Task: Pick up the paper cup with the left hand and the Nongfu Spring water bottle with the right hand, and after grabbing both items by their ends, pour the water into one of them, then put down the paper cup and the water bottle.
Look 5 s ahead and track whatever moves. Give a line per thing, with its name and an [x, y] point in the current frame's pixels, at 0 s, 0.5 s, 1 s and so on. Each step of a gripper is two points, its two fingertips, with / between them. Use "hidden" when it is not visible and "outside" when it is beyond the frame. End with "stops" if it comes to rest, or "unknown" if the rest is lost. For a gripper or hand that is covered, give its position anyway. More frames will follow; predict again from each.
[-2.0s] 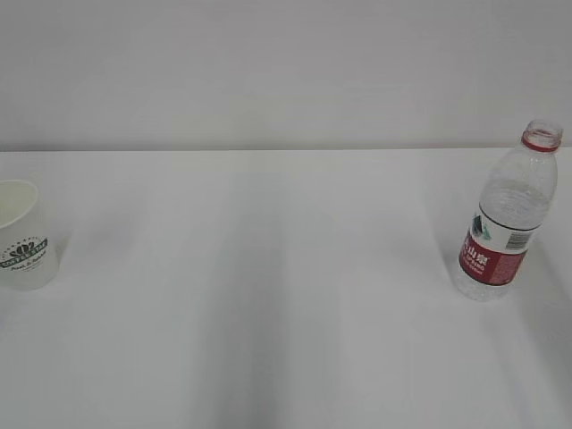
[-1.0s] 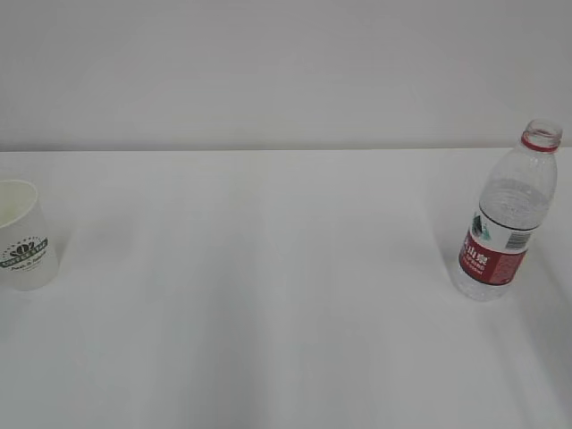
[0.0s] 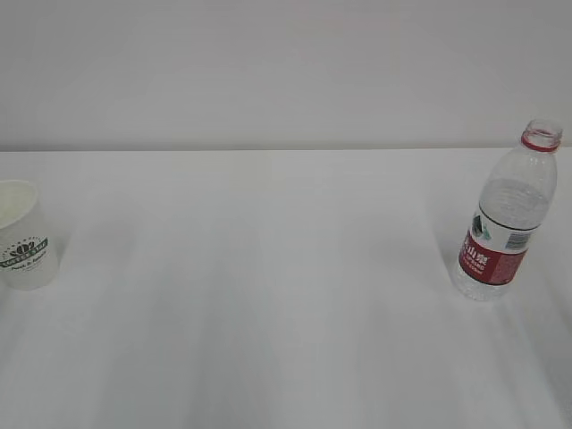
robot's left gripper: outside outside outside outside outside outside outside outside outside outside/[7, 278] outside/[13, 280]
robot's right gripper: outside [566, 227]/outside [557, 231]/outside [534, 248]/outside [527, 284]/outside [518, 297]/[566, 299] [506, 325]/[553, 324] [506, 300]/[553, 301] [488, 280]/[538, 281] [479, 258]/[528, 258] [476, 244]/[524, 244]

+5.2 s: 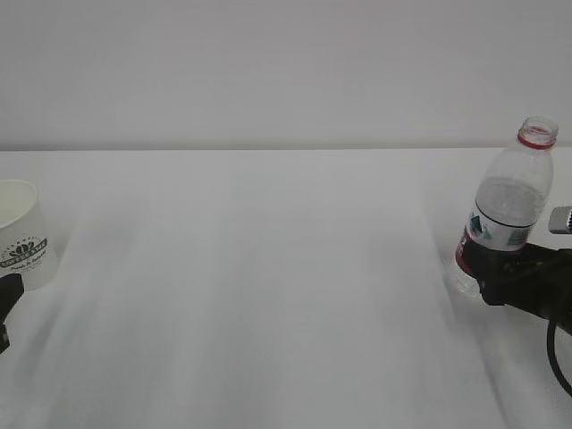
clear water bottle with red label: [502, 213] [492, 206] [489, 202] [487, 200] [484, 198] [482, 194] [481, 191] [481, 190] [478, 192] [481, 204] [498, 211]
robot's right gripper: [468, 256]/[515, 257] [458, 249]/[503, 248] [457, 248]/[502, 247] [455, 244]/[500, 240] [452, 233]/[497, 227] [448, 223]/[492, 217] [446, 221]/[489, 215] [450, 220]/[483, 215] [448, 221]/[480, 216] [449, 233]/[481, 227] [465, 243]/[499, 236]

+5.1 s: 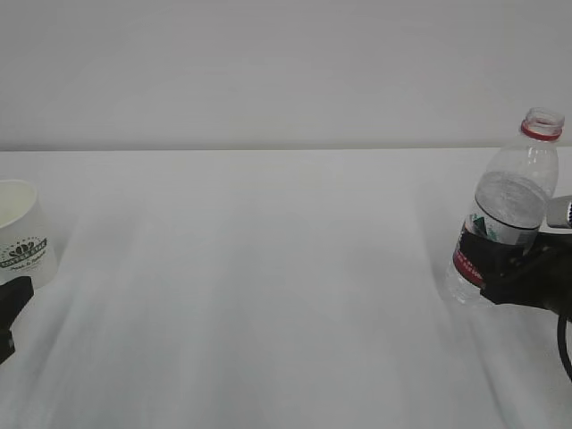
clear water bottle with red label: [503, 212] [516, 218] [521, 212] stops
robot's left gripper: outside/[22, 284] outside/[23, 284] outside/[19, 283] outside/[9, 282] outside/[14, 298] outside/[10, 285] outside/[36, 278] outside/[33, 275] outside/[34, 275] outside/[23, 272] outside/[34, 265]
robot's right gripper: [468, 245]/[503, 239] [476, 255]/[512, 249] [482, 241]/[518, 234] stops

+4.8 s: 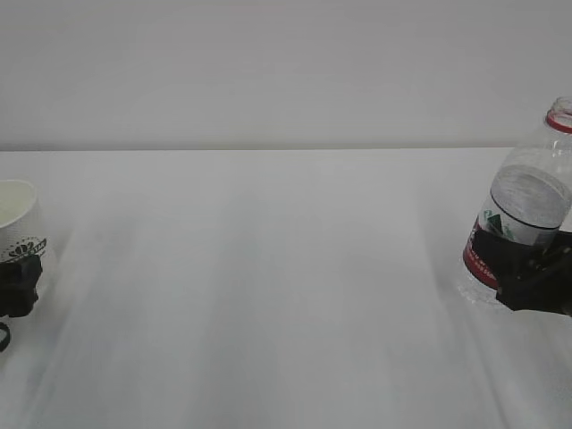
white paper cup: [20, 234] [20, 234] [20, 234] [22, 231] [21, 229] [20, 228] [22, 227] [51, 225] [95, 229] [133, 243] [184, 249]
robot's left gripper: outside/[33, 264] outside/[44, 256] outside/[43, 267] outside/[52, 250] outside/[55, 240] outside/[49, 240] outside/[46, 240] [33, 238]/[79, 237] [86, 239]/[125, 247] [122, 252]/[155, 267] [171, 269]/[197, 291]

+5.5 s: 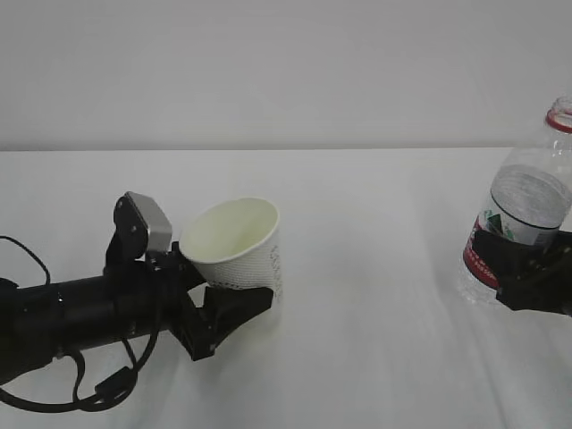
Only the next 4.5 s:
white paper cup: [236, 256] [295, 273] [340, 289] [339, 298] [339, 303] [345, 309] [357, 315] [368, 321] [382, 322] [392, 313]
clear water bottle with red label: [521, 210] [521, 210] [521, 210] [533, 203] [556, 191] [567, 188] [567, 193] [567, 198] [562, 191] [558, 189]
robot's left gripper: [243, 266]/[266, 296] [312, 270]/[336, 308] [335, 301]/[358, 344] [333, 304]/[357, 347] [330, 306]/[354, 349] [333, 314]/[355, 358] [346, 328]/[369, 376] [356, 329]/[379, 379] [367, 324]/[391, 374] [380, 314]/[405, 365]
robot's right gripper: [481, 241]/[518, 235] [481, 241]/[518, 235] [481, 241]/[518, 235] [488, 244]/[525, 239] [515, 218]/[555, 212] [531, 227]/outside [526, 237]/[569, 226] [528, 245]/[570, 230] [529, 231]/[570, 211] [529, 231]/[570, 204]

